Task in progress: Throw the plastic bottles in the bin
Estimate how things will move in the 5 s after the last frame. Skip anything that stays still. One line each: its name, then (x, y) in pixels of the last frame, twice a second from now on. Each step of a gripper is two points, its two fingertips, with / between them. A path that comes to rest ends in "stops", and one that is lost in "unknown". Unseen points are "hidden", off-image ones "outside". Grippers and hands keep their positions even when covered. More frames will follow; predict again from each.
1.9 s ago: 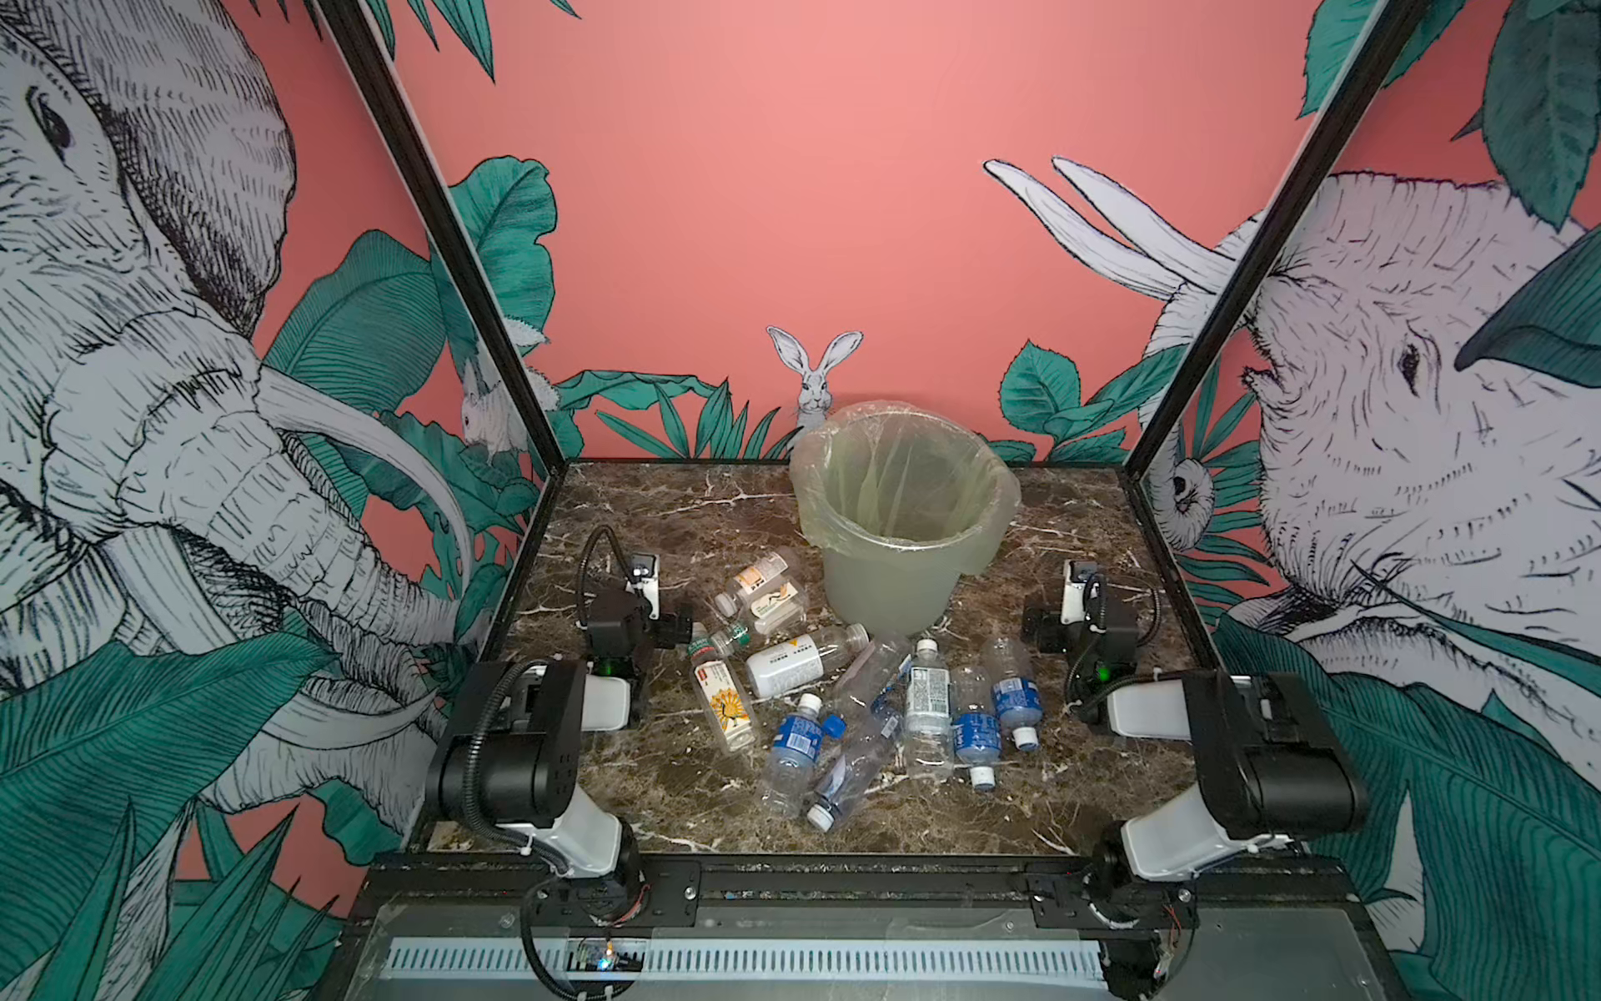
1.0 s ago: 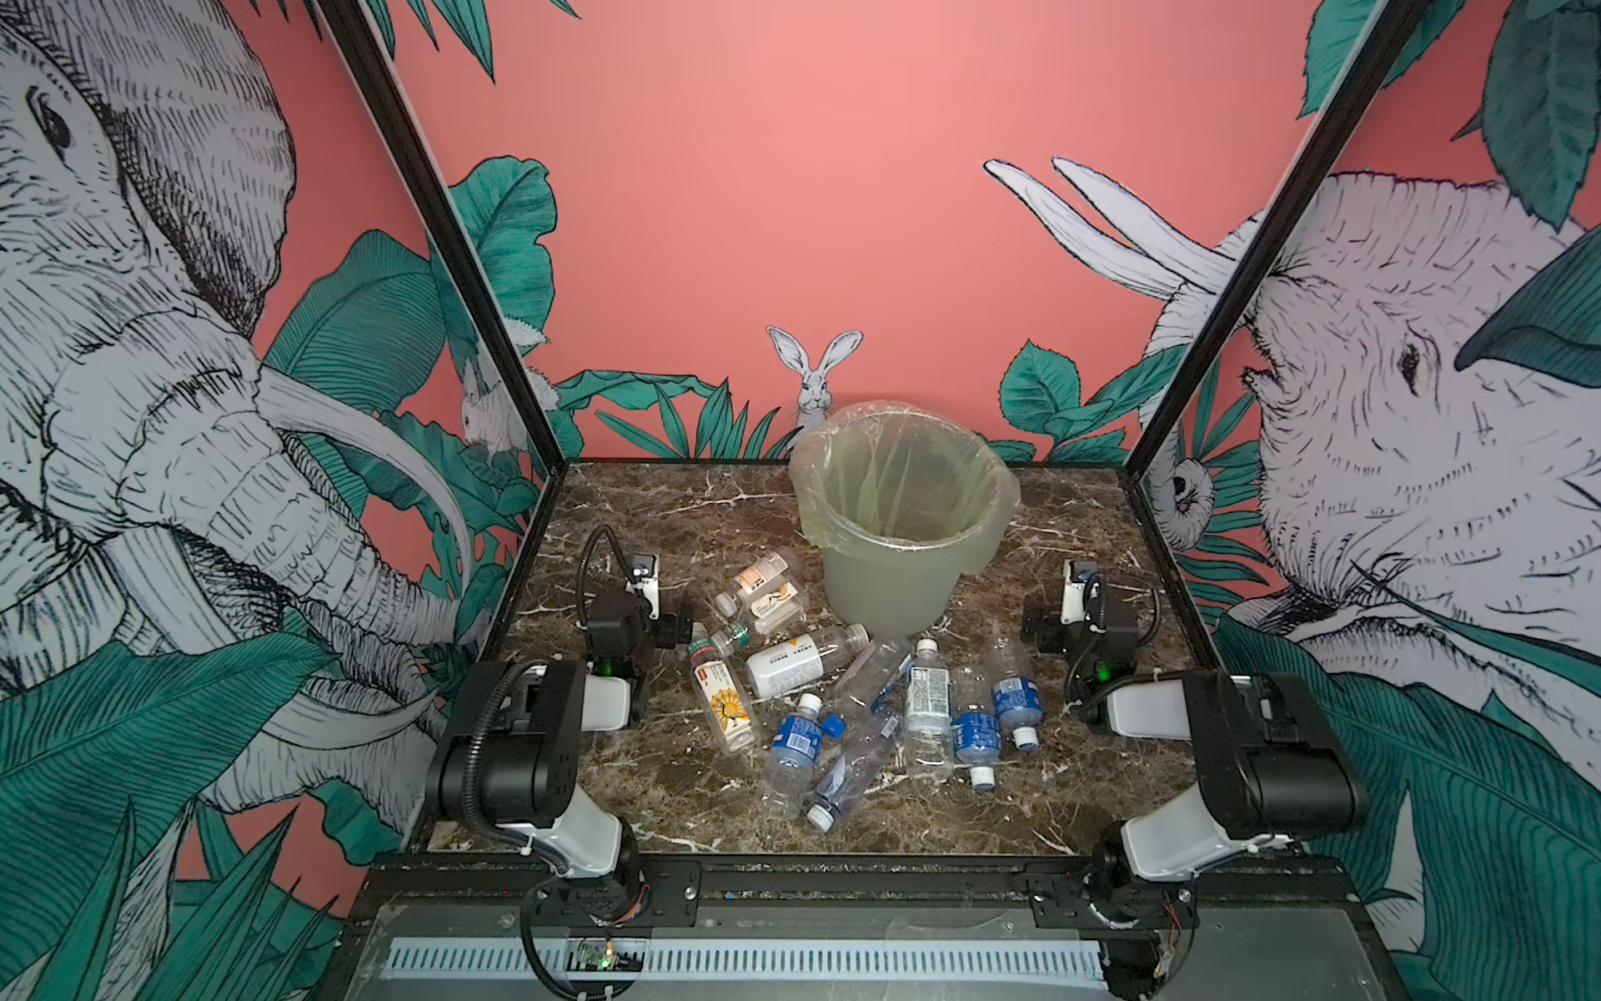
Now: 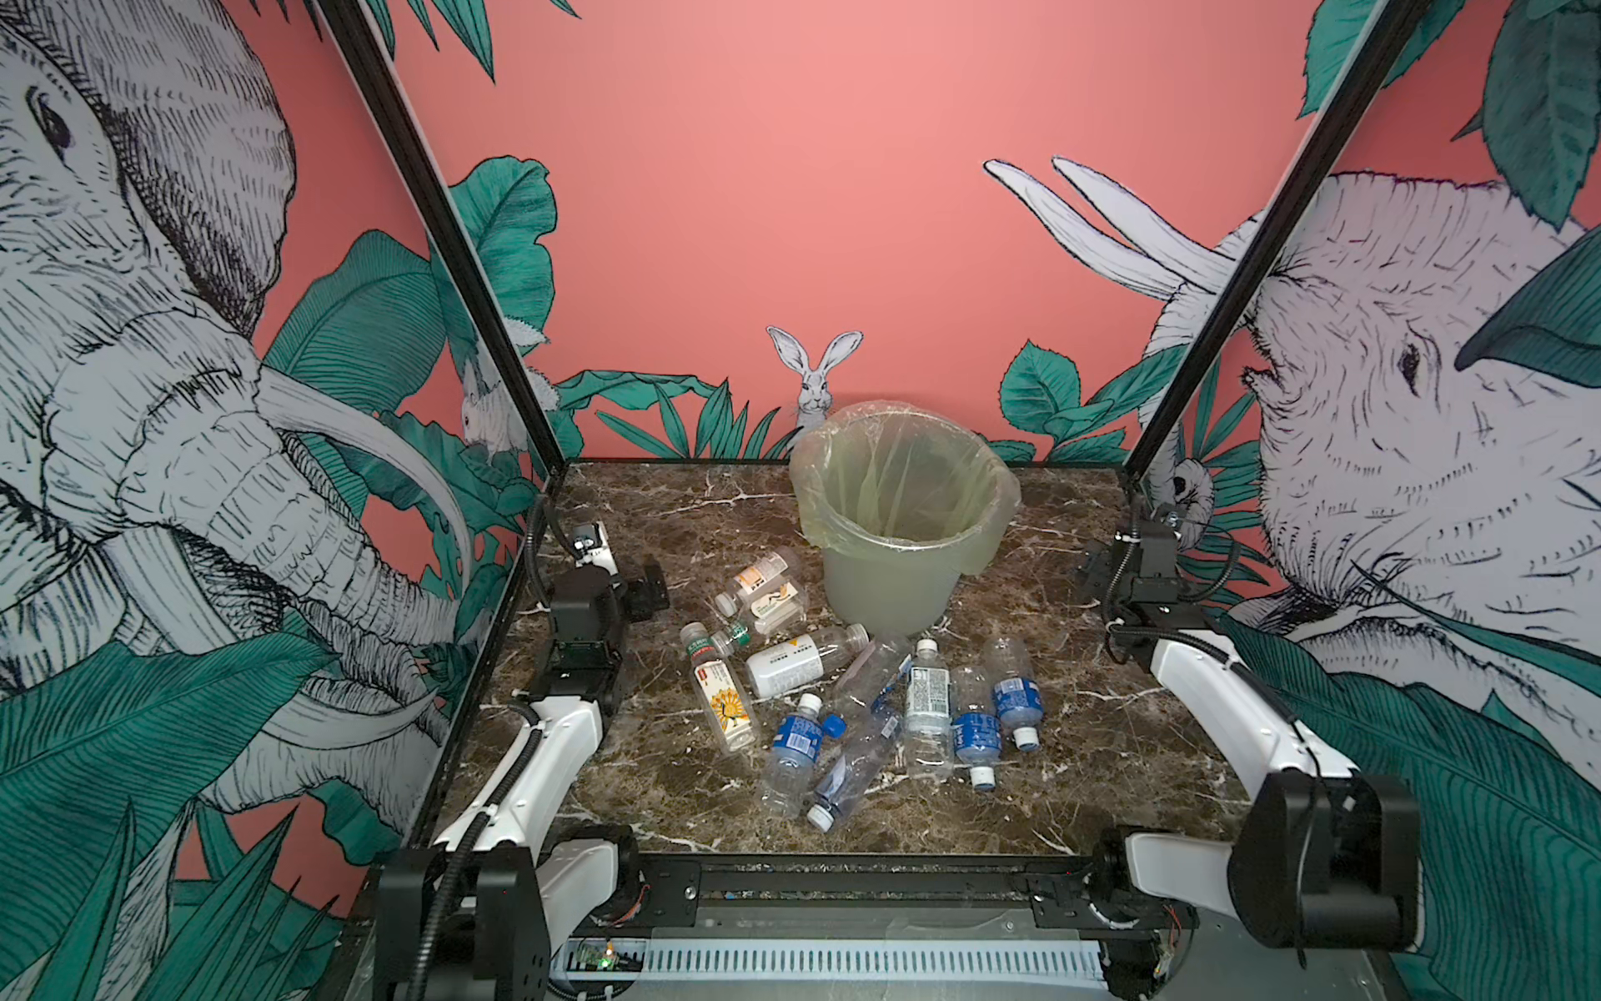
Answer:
clear bottle with blue label: (1013, 691) (1013, 691) (1013, 691) (1013, 691) (1016, 696) (1017, 696) (1022, 697) (1039, 688) (1062, 643) (1051, 449) hidden
left gripper: (658, 561)/(665, 606) (693, 594)/(697, 643) (706, 625)/(707, 677) (712, 641)/(710, 693) stops
right gripper: (1081, 556)/(1081, 598) (1029, 597)/(1027, 644) (1000, 630)/(1000, 677) (994, 642)/(996, 689) (988, 649)/(993, 693) (988, 651)/(993, 695) (993, 654)/(997, 696) (1015, 651)/(1017, 694) (1037, 619)/(1041, 670) (1016, 429)/(1020, 492) (1011, 384)/(1015, 452)

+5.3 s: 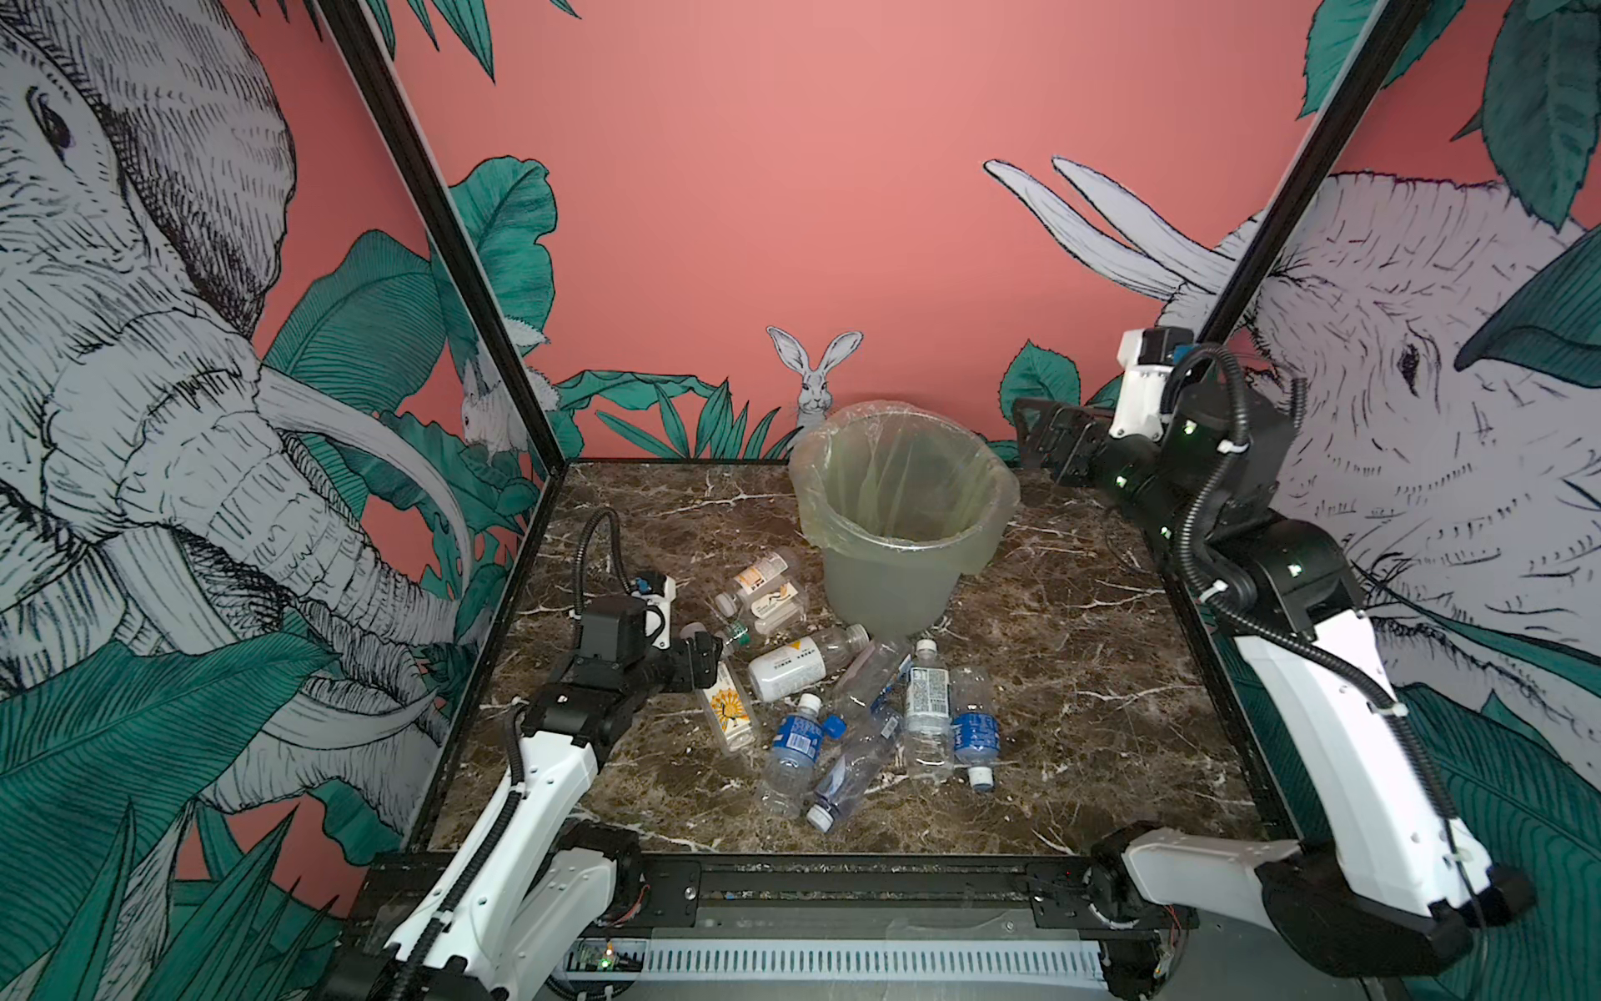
left gripper: (720, 633)/(715, 686) (731, 643)/(726, 699) (747, 641)/(742, 697) (759, 632)/(760, 684) (754, 642)/(759, 692) (752, 654)/(761, 702) (740, 663)/(756, 713) (716, 673)/(739, 722) (708, 674)/(732, 718) stops
right gripper: (1016, 400)/(1021, 470) (986, 556)/(988, 608) (999, 632)/(999, 685) (1002, 659)/(1002, 713) stops

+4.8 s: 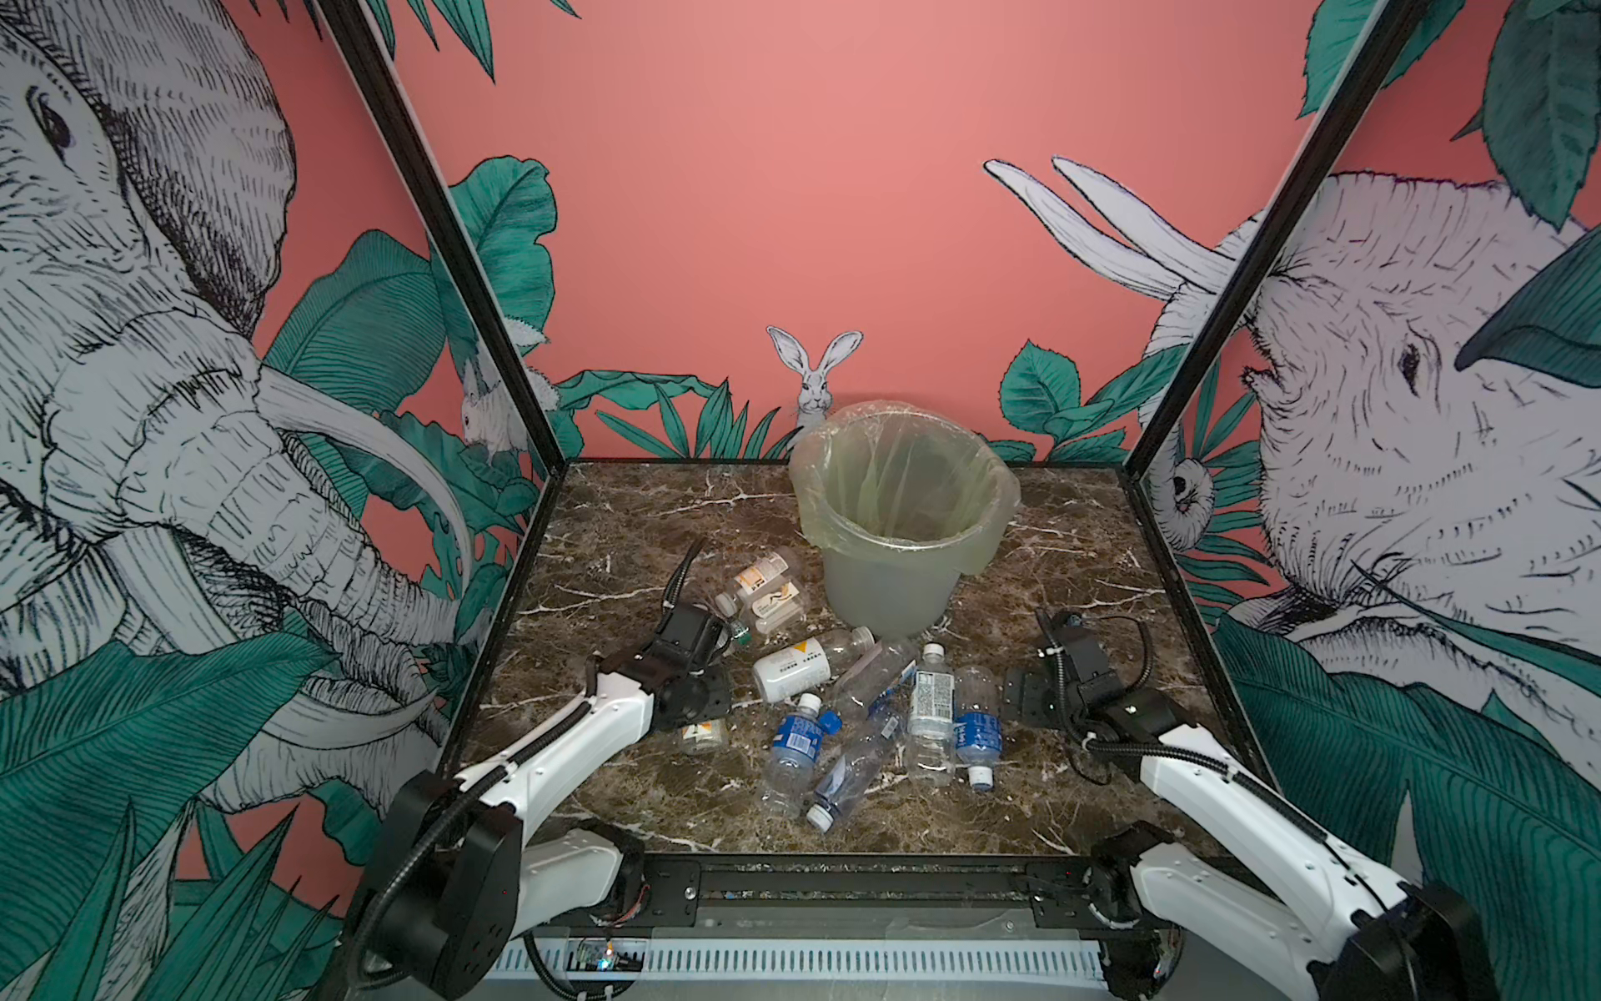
bottle with orange and white label: (703, 686) (697, 657) (728, 561) (863, 377) (888, 509) (893, 536) stops
left gripper: (705, 671)/(730, 713) (712, 665)/(719, 716) (763, 573)/(747, 630) (894, 391)/(863, 449) (849, 447)/(815, 515) (813, 541)/(788, 603) (778, 651)/(760, 706) (768, 681)/(753, 733) (765, 693)/(751, 746) stops
right gripper: (1006, 668)/(1006, 721) (1006, 668)/(1006, 721) (1006, 668)/(1006, 721) (1006, 668)/(1006, 721) (1006, 668)/(1006, 721) (998, 671)/(998, 723) (981, 678)/(983, 731) (961, 678)/(963, 731) (956, 681)/(958, 733) stops

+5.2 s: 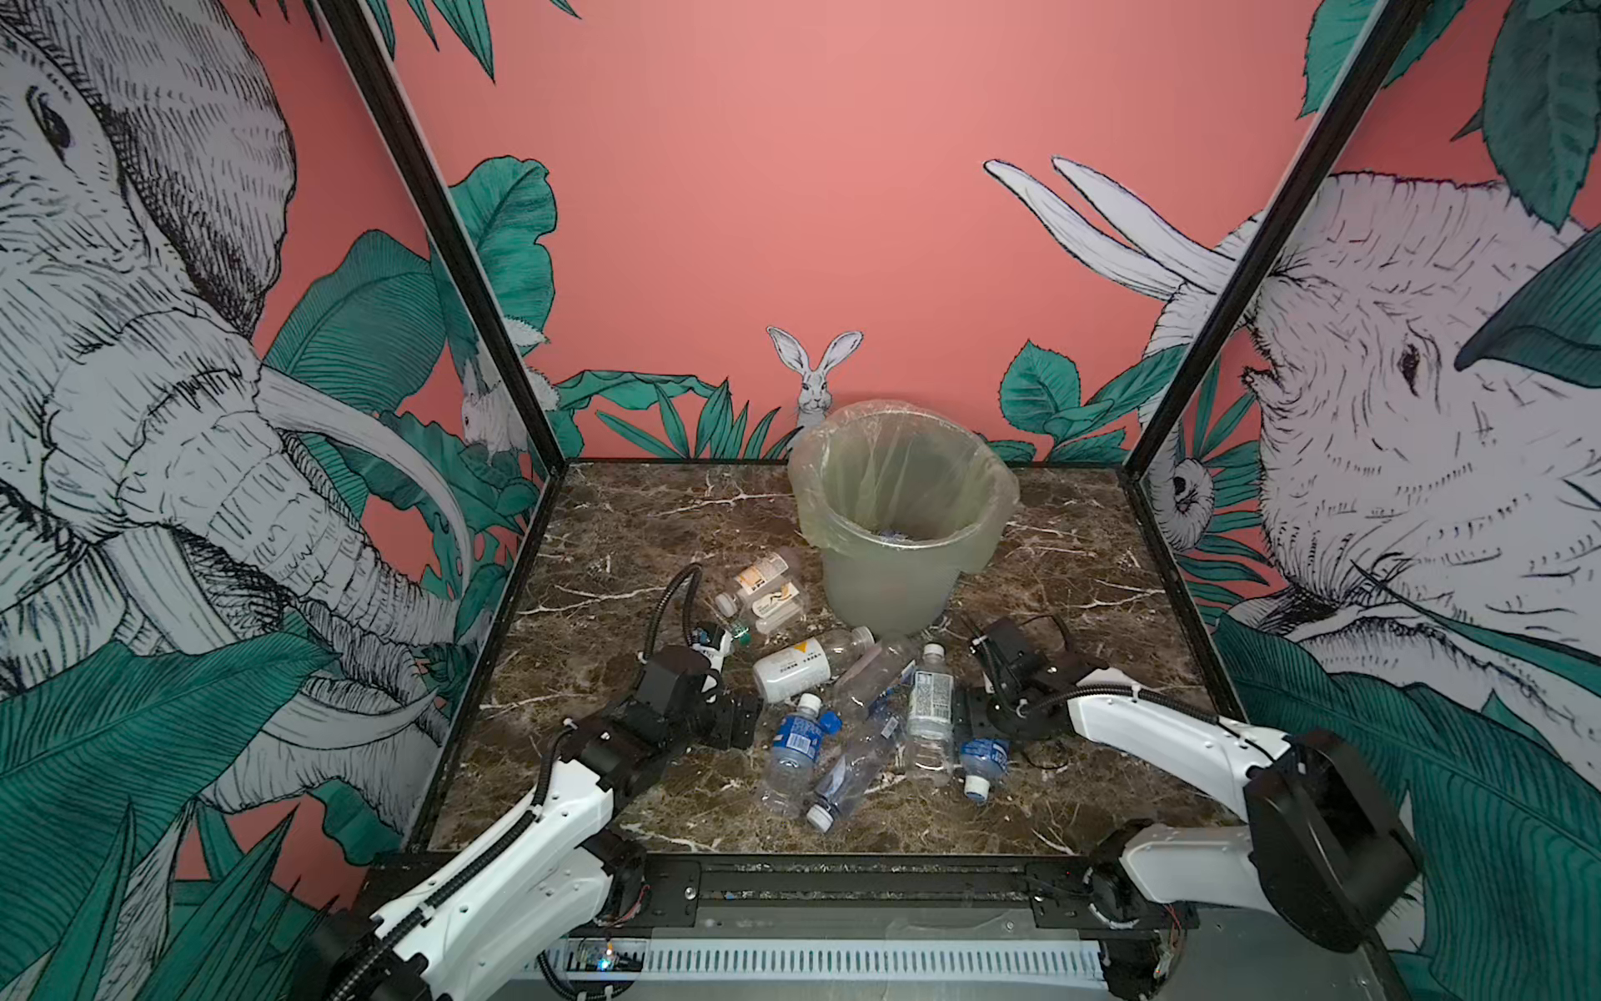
clear bottle with blue label: (983, 738) (987, 743) (1001, 735) (1026, 720) (1030, 624) (1008, 450) hidden (871, 521) stops
right gripper: (953, 691)/(958, 738) (952, 696)/(962, 741) (967, 692)/(978, 739) (994, 683)/(1003, 735) (997, 591)/(1005, 649) (964, 405)/(969, 467) (962, 403)/(962, 463) (990, 508)/(992, 564) (990, 594)/(993, 645) (996, 635)/(997, 686) (1002, 675)/(1002, 727)

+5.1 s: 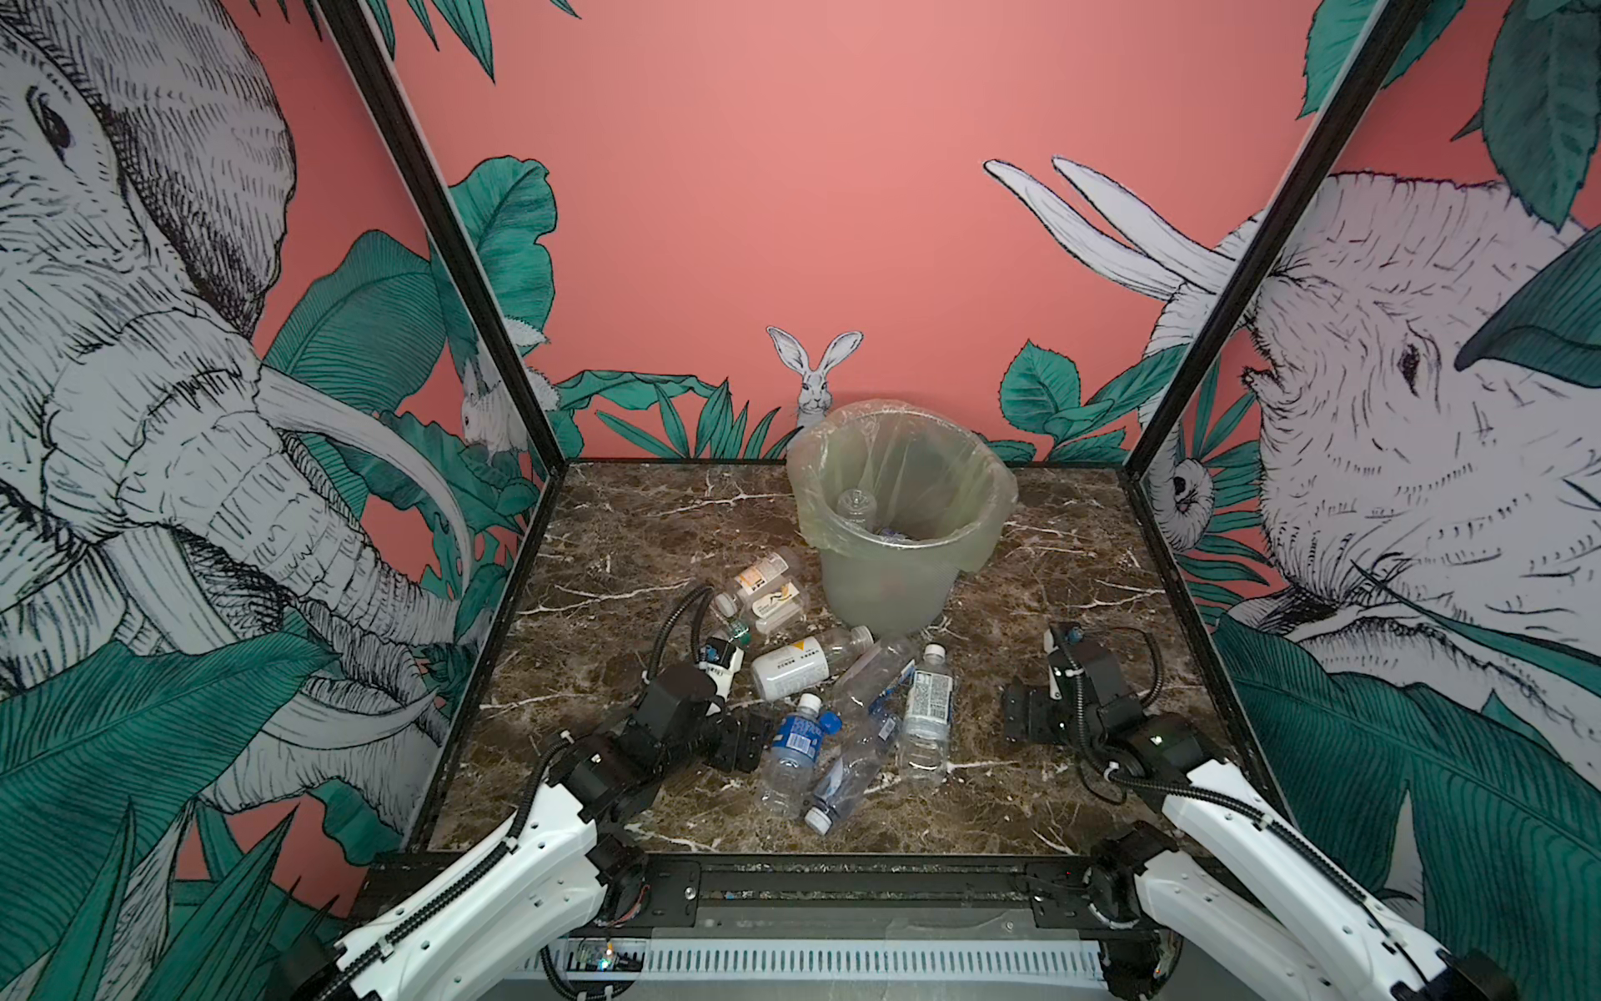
clear bottle with blue label: (793, 753) (793, 753) (793, 753) (793, 753) (793, 755) (788, 756) (778, 753) (778, 751) (773, 748) (760, 727) (806, 605)
left gripper: (768, 721)/(753, 771) (793, 708)/(778, 760) (815, 702)/(798, 757) (823, 715)/(804, 768) (825, 727)/(805, 778) (820, 735)/(801, 784) (813, 746)/(793, 791) (810, 753)/(791, 793) (798, 756)/(778, 796) (784, 741)/(753, 794) (831, 625)/(794, 688)

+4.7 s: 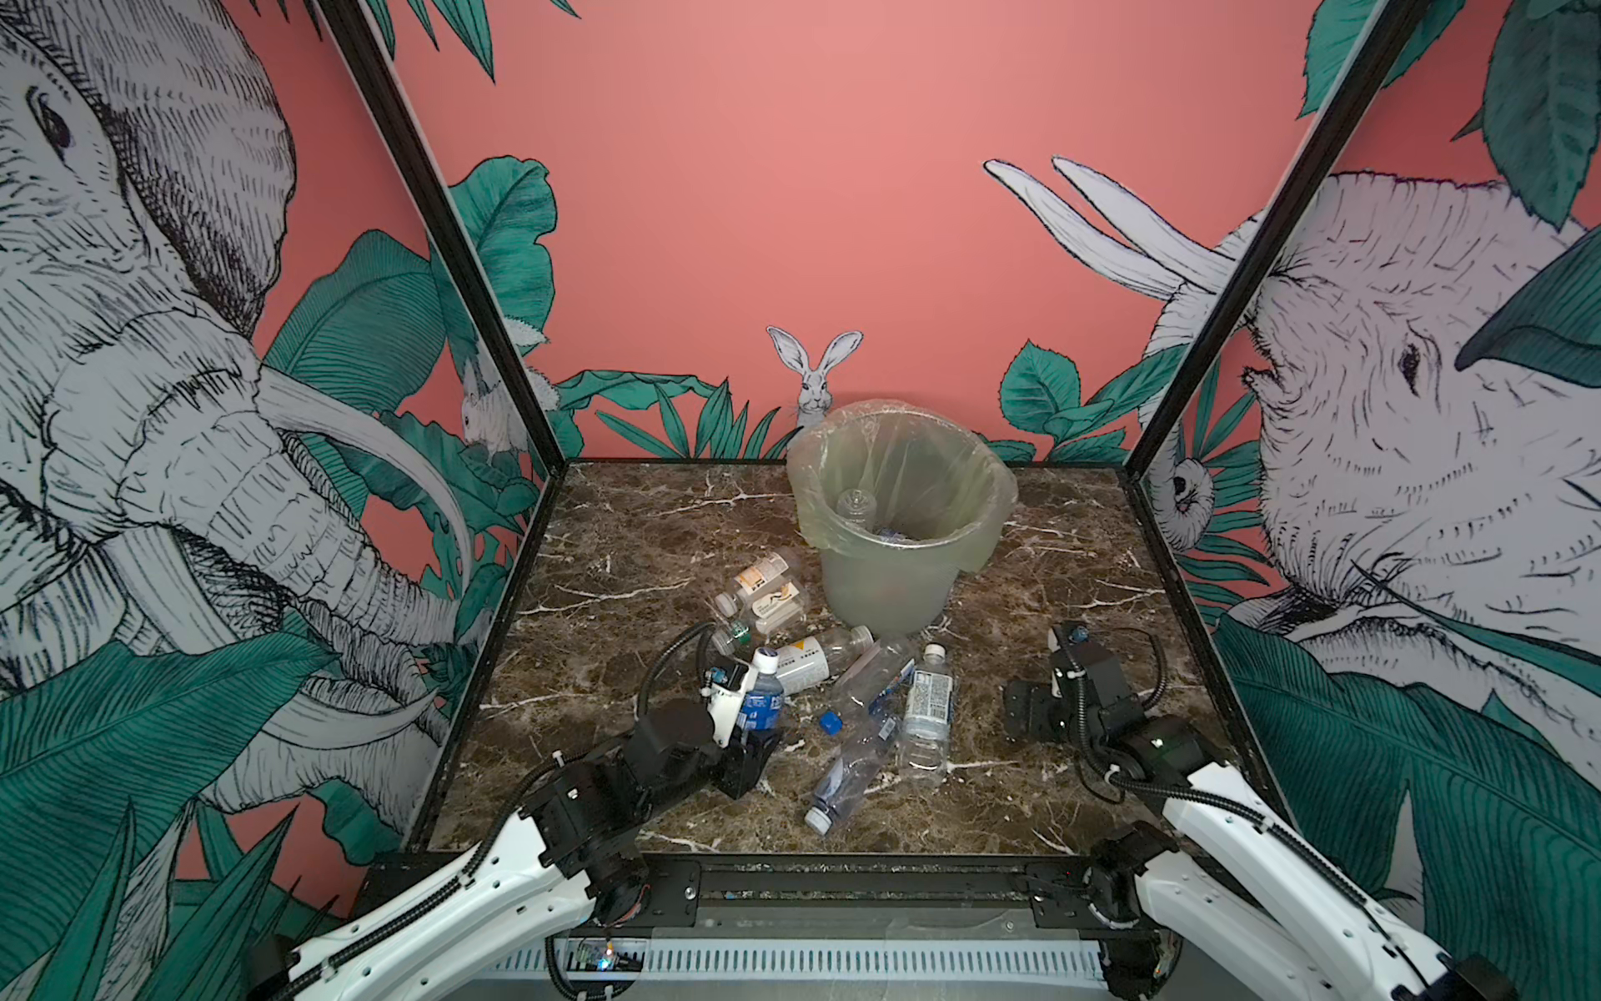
clear bottle with blue label: (756, 718) (839, 531) (896, 494) (905, 521) stops
left gripper: (778, 736)/(743, 793) (866, 552)/(827, 618) (905, 445)/(871, 511) (868, 478)/(841, 543) (812, 583)/(790, 644) (781, 666)/(764, 720) (767, 700)/(753, 754) stops
right gripper: (1006, 681)/(1006, 733) (1004, 681)/(1004, 733) (1003, 681)/(1003, 733) (1003, 681)/(1003, 733) (999, 664)/(999, 717) (976, 643)/(976, 697) (947, 639)/(947, 694) (919, 645)/(919, 700) (901, 654)/(902, 707) (902, 666)/(907, 714) (911, 674)/(916, 722)

